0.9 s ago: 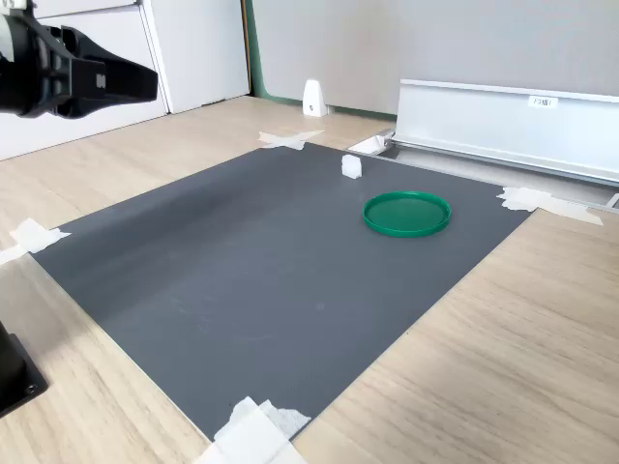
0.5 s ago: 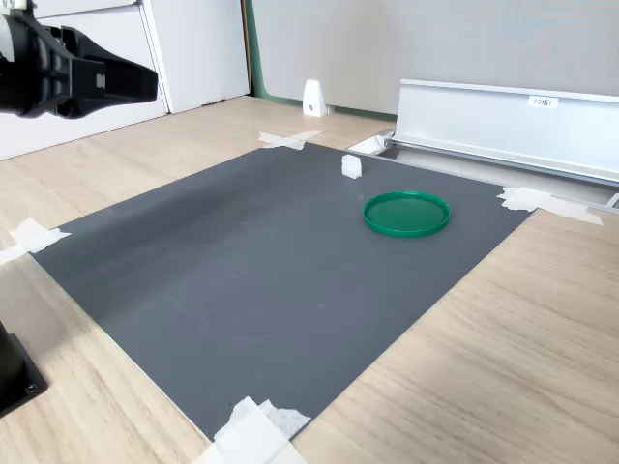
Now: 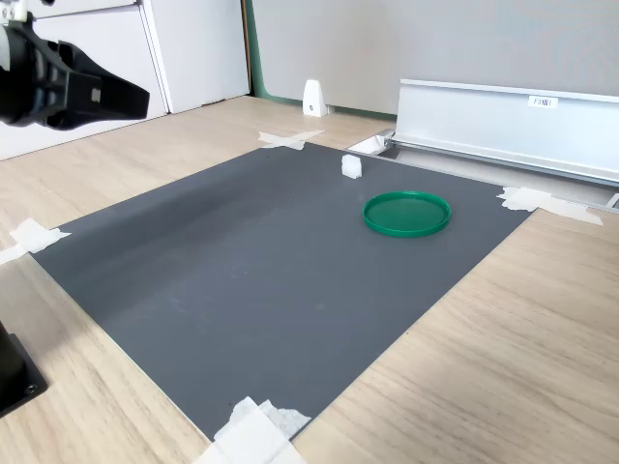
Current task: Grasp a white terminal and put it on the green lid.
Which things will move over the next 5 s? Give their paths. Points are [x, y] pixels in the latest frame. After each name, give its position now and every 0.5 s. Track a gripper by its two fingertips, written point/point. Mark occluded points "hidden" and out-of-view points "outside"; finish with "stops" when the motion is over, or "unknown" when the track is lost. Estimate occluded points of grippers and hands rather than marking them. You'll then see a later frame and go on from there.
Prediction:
white terminal block: [351, 166] [351, 166] [351, 166] [351, 166] [351, 166] [351, 166] [351, 166] [351, 166] [351, 166] [348, 155] [370, 141]
gripper: [139, 106]/[139, 106] [171, 47]/[171, 47] [192, 33]/[208, 31] [238, 18]/[299, 20] [294, 33]/[345, 45] [323, 80]/[367, 98] [325, 121]/[367, 140] [328, 152]/[369, 171] [335, 157]/[370, 173] [341, 160]/[362, 169] [351, 124]/[381, 124]

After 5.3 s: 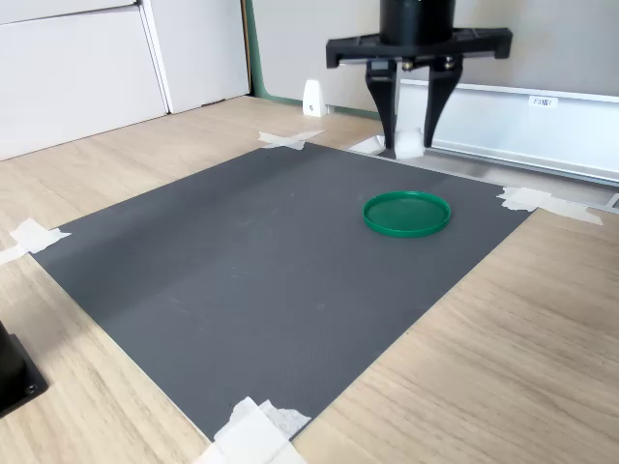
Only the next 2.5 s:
white terminal block: [409, 144] [405, 167] [400, 190] [399, 199] stops
gripper: [393, 144]/[429, 144] [390, 188]/[423, 188] [375, 196]/[424, 196] [371, 59]/[429, 51] outside [189, 38]/[189, 38]

